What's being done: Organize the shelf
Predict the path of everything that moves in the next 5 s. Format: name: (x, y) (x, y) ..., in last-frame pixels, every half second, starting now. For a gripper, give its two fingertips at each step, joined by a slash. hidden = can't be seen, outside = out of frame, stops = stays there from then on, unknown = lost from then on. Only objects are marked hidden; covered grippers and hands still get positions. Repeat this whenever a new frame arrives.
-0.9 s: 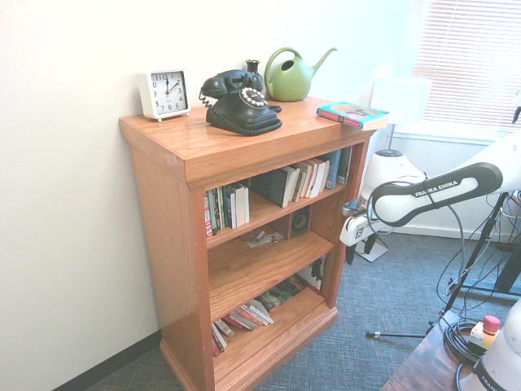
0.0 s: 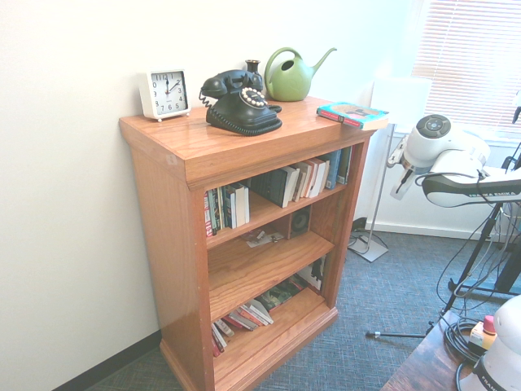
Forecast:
teal and red book: (353, 116) (353, 116) (353, 116) (353, 116) (353, 116) (354, 115) (359, 110) (365, 106) (370, 108) (375, 140) (370, 178)
robot gripper: (394, 184)/(409, 169) (380, 160)/(390, 139) (369, 140)/(373, 114) (364, 137)/(368, 113) (359, 133)/(363, 111) (357, 129)/(360, 109) (364, 121)/(367, 106) (370, 114)/(374, 103) (376, 114)/(381, 108) (382, 148)/(387, 142) (379, 187)/(384, 182)

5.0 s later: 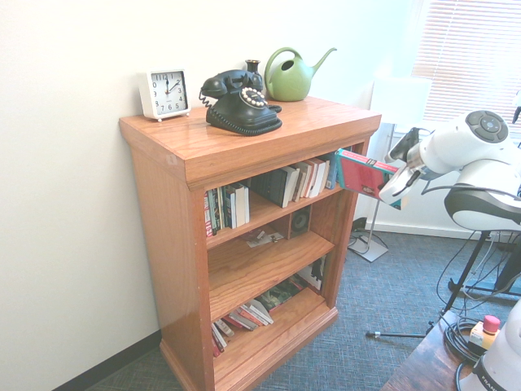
teal and red book: (370, 178) (337, 208) (315, 214) (294, 213) (286, 204) (271, 207) (265, 204) (259, 201) (255, 199) stops
robot gripper: (379, 187)/(384, 182) (347, 216)/(352, 211) (325, 222)/(331, 218) (302, 221)/(308, 216) (293, 211)/(299, 207) (278, 210)/(284, 206) (270, 208)/(277, 204) (262, 205)/(269, 201) (257, 203)/(266, 198) (255, 202)/(270, 193) (253, 201)/(273, 189)

